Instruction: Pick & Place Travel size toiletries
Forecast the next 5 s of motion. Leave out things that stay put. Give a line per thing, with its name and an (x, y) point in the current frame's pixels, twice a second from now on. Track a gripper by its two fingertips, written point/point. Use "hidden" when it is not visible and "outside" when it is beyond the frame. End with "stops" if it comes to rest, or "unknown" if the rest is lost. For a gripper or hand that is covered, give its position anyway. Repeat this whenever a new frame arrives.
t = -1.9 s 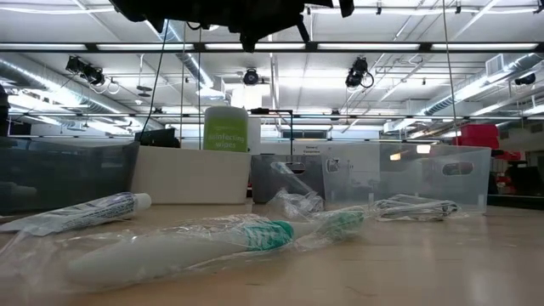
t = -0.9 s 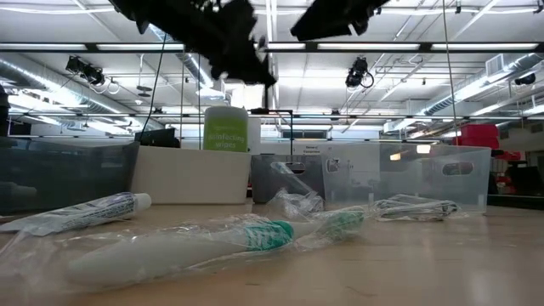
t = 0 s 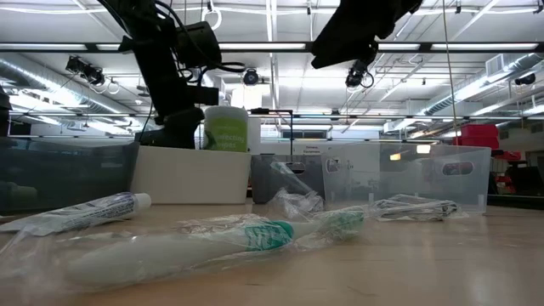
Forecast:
wrapped pink toothbrush: hidden hidden hidden hidden hidden (431, 113) (325, 116) (302, 161) (300, 170) (297, 178) hidden
robot's left gripper: (191, 159)/(194, 161) (213, 149)/(217, 151) (233, 137)/(238, 137) (236, 138)/(241, 136) (237, 137)/(242, 135) (244, 130)/(250, 128) stops
robot's right gripper: (314, 54)/(315, 65) (515, 79)/(523, 98) outside outside outside (364, 69)/(364, 69) (299, 97)/(299, 97) (291, 144)/(296, 146) (296, 85)/(301, 92) (349, 67)/(347, 79) (393, 176)/(393, 176)

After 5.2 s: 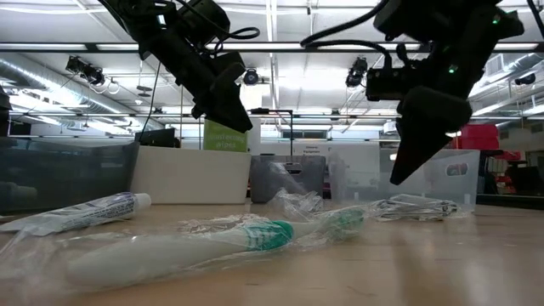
packet of cotton swabs: (419, 209) (419, 209) (416, 207) (406, 155) (398, 123) (401, 167) (409, 196) (411, 201) stops
robot's left gripper: (245, 130)/(251, 127) (245, 130)/(250, 127) (245, 130)/(250, 127) (245, 130)/(250, 127) (246, 129)/(251, 127) (246, 130)/(251, 127) (250, 128)/(255, 123) (246, 104)/(245, 91) (216, 127)/(218, 110) (139, 129)/(116, 98) (135, 185)/(145, 166)
robot's right gripper: (395, 183)/(395, 181) (431, 175)/(422, 180) (451, 220)/(439, 217) (432, 204)/(429, 205) (389, 103)/(389, 102) (410, 172)/(410, 171) (374, 151)/(378, 149) (337, 125)/(340, 127) (336, 124)/(339, 125) (333, 120)/(336, 123) (327, 115)/(331, 117)

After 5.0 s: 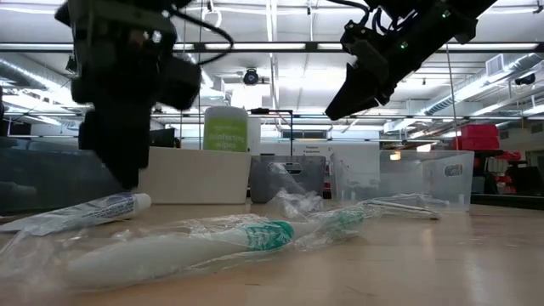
small toothpaste tube: (81, 213) (99, 213) (117, 212) (117, 212) (117, 212) (117, 212) (117, 212) (93, 212) (66, 210) (60, 210) (59, 211)
dark translucent bin: (66, 175) (61, 174) (56, 173) (55, 175) stops
robot's left gripper: (135, 185)/(145, 166) (132, 208)/(143, 192) (99, 204)/(101, 182) (90, 185)/(92, 170) (171, 149)/(170, 133) (196, 174)/(194, 165) (183, 196)/(186, 192) (163, 224)/(164, 225) (145, 204)/(144, 206) (114, 171)/(123, 173) (75, 174)/(95, 177)

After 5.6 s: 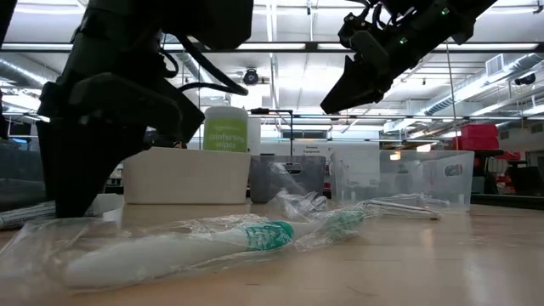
small toothpaste tube: (58, 212) (93, 163) (68, 123) (36, 100) (35, 139) (34, 177) (34, 192) stops
robot's left gripper: (40, 227)/(47, 242) (107, 184)/(107, 187) (159, 76)/(161, 76) (42, 116)/(45, 115) (20, 181)/(23, 179) (51, 148)/(50, 142) (179, 73)/(182, 62) (249, 87)/(256, 79) (268, 184)/(280, 175) (290, 164)/(300, 156) (232, 105)/(240, 101)
robot's right gripper: (322, 108)/(325, 111) (322, 108)/(325, 111) (324, 110)/(327, 114) (327, 113)/(330, 117) (306, 85)/(309, 90) (295, 85)/(301, 91) (285, 69)/(288, 77) (282, 28)/(281, 37) (285, 37)/(286, 46) (287, 41)/(287, 49) (301, 48)/(303, 56)

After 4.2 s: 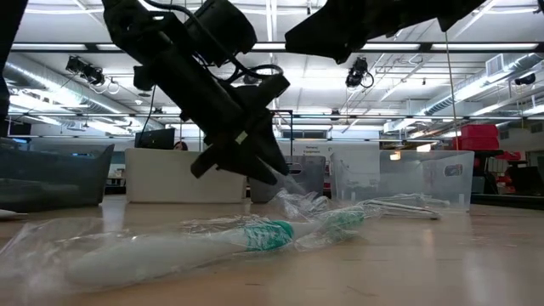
wrapped blue and white toothbrush: (298, 206) (298, 206) (298, 206) (298, 206) (298, 206) (296, 190) (291, 150) (286, 110) (287, 127) (292, 182) (292, 182)
robot's left gripper: (275, 181)/(287, 172) (288, 146)/(298, 139) (199, 74)/(206, 71) (190, 67)/(193, 60) (202, 65)/(206, 59) stops
robot's right gripper: (286, 40)/(286, 48) (290, 40)/(290, 48) (295, 55)/(299, 63) (269, 58)/(276, 69) (276, 157)/(291, 161) (282, 205)/(299, 207) (290, 214)/(293, 215) (288, 122)/(289, 122) (286, 132)/(287, 132) (284, 150)/(293, 150) (277, 116)/(288, 124)

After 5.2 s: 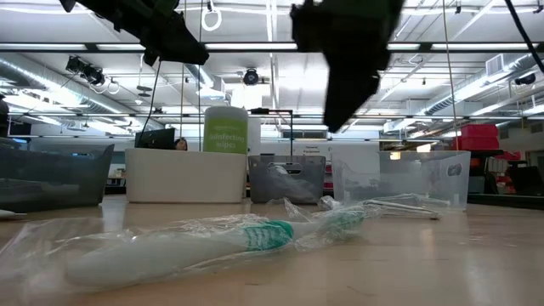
packet of cotton swabs: (400, 209) (400, 209) (403, 210) (383, 96) (377, 151) (367, 192) (371, 198) stops
robot's left gripper: (205, 62)/(208, 57) (205, 62)/(209, 56) (205, 62)/(209, 56) (205, 62)/(209, 56) (205, 62)/(209, 56) (205, 62)/(209, 56) (205, 62)/(209, 56) (230, 56)/(232, 48) (201, 2)/outside outside outside
robot's right gripper: (327, 126)/(331, 132) (388, 210)/(395, 205) (387, 219)/(390, 218) (372, 98)/(373, 99) (366, 150)/(370, 150) (354, 154)/(362, 154) (301, 88)/(306, 97) (305, 80)/(302, 87) (303, 81)/(298, 85) (280, 48)/(277, 52) (272, 31)/(270, 37)

